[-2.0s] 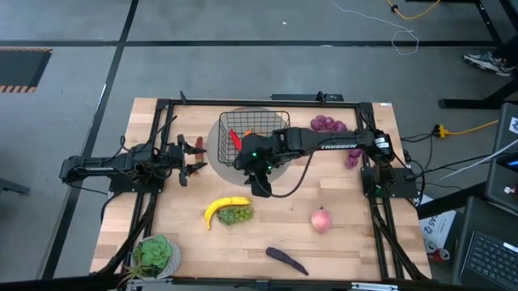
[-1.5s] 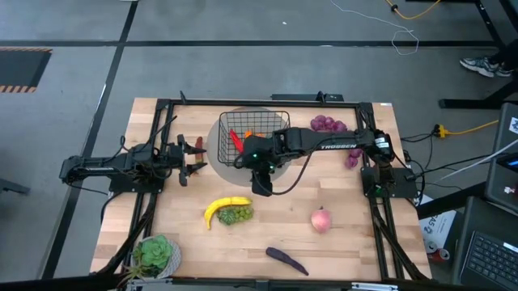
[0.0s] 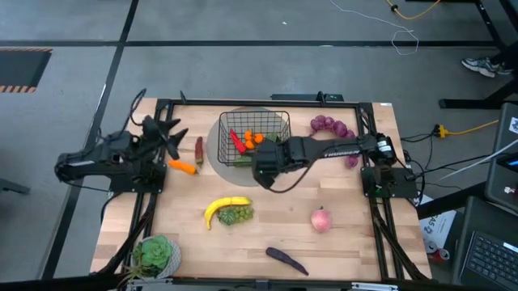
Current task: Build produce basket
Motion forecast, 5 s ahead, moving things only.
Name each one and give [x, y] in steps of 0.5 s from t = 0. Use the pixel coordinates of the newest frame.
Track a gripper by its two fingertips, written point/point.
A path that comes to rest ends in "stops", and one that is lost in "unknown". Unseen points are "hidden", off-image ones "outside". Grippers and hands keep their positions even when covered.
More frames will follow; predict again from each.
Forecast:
dark red radish: [199, 150] [199, 150] [199, 150] [199, 150] [199, 150] [199, 150] [197, 150] [196, 148] [200, 132] [217, 119] [230, 123]
robot's left gripper: [181, 119]/[188, 128] [191, 132]/[198, 141] [191, 143]/[199, 151] [191, 148]/[199, 155] [189, 151]/[199, 155] [196, 150]/[205, 153] [192, 153]/[202, 156] [196, 151]/[202, 154] [199, 139]/[202, 141] [218, 113]/[221, 116] [233, 127]/[236, 132]
robot's right gripper: [269, 166]/[275, 160] [269, 169]/[275, 163] [269, 177]/[275, 170] [270, 177]/[274, 169] [271, 178]/[275, 170] [274, 177]/[278, 170] [276, 177]/[279, 170] [275, 183]/[279, 175] stops

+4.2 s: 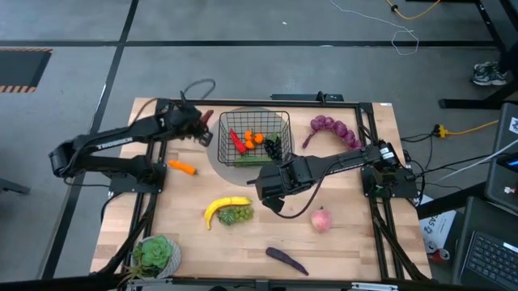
dark red radish: [203, 122] [227, 116] [233, 128] [246, 143] [253, 150] stops
robot's left gripper: [203, 124]/[206, 126] [228, 120]/[229, 122] [236, 129]/[238, 135] [234, 127]/[239, 137] [221, 125]/[227, 135] [205, 127]/[211, 137] [204, 129]/[211, 138] [181, 151]/[191, 157] [182, 167]/[189, 176] [187, 166]/[192, 176] [190, 163]/[191, 174]

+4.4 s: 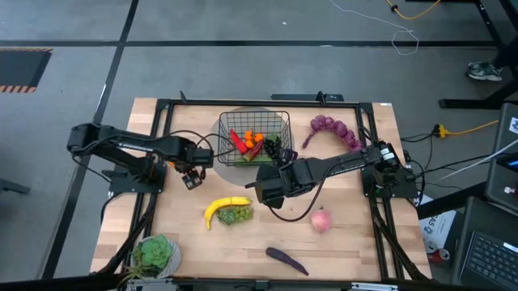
orange carrot: [183, 167] hidden hidden hidden hidden hidden hidden hidden hidden hidden [231, 125]
robot's left gripper: [187, 165]/[192, 176] [190, 163]/[190, 175] [195, 154]/[195, 166] [194, 173]/[189, 183] [195, 169]/[190, 179] [193, 166]/[189, 176] [191, 168]/[186, 177] [189, 172]/[187, 176] [187, 171]/[186, 174] [194, 175]/[192, 179] [230, 144]/[229, 148]

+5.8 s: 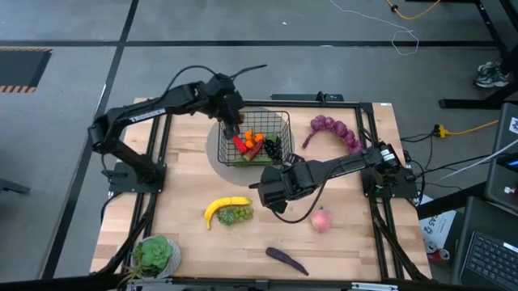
orange carrot: [238, 120] [235, 150] stops
robot's left gripper: [241, 116]/[243, 122] [238, 111]/[242, 120] [217, 103]/[222, 113] [212, 101]/[218, 110] [211, 102]/[216, 111] stops
robot's right gripper: [277, 185]/[280, 177] [279, 188]/[284, 180] [272, 188]/[277, 180] [284, 153]/[290, 147] [293, 127]/[300, 122] [328, 131]/[336, 129] [349, 146]/[357, 146] [341, 136]/[351, 135] [343, 142]/[358, 142] [340, 141]/[352, 142] [340, 142]/[348, 142]

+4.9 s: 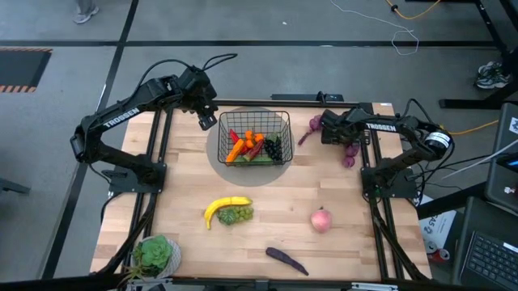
string of purple onions: [333, 136] [317, 119] [301, 103] [280, 106] [255, 121] [251, 129] [252, 135] [253, 141] stops
robot's left gripper: [209, 101]/[214, 110] [197, 87]/[204, 96] [195, 84]/[203, 94] [183, 78]/[192, 87] [182, 79]/[191, 88] [183, 80]/[192, 89] stops
robot's right gripper: [340, 142]/[349, 142] [342, 136]/[349, 136] [329, 104]/[336, 103] [289, 108]/[295, 106] [267, 119]/[273, 116] [261, 129]/[266, 126] [267, 134]/[274, 132] [264, 135]/[275, 132] [265, 132]/[276, 127] [278, 137]/[289, 132] [302, 156]/[315, 151]

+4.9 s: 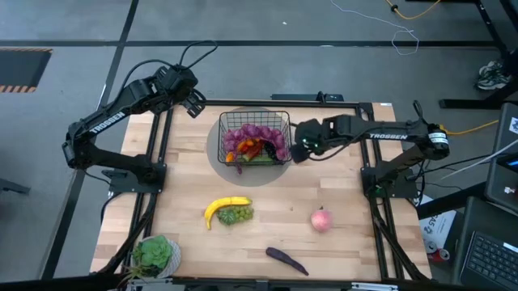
robot's right gripper: [299, 153]/[312, 148] [304, 166]/[317, 160] [304, 173]/[317, 166] [304, 185]/[315, 178] [310, 199]/[323, 193] [314, 209]/[328, 203] [314, 222]/[328, 218] [267, 203]/[272, 190] [241, 216]/[241, 202] [239, 225]/[242, 211] [243, 226]/[245, 218]

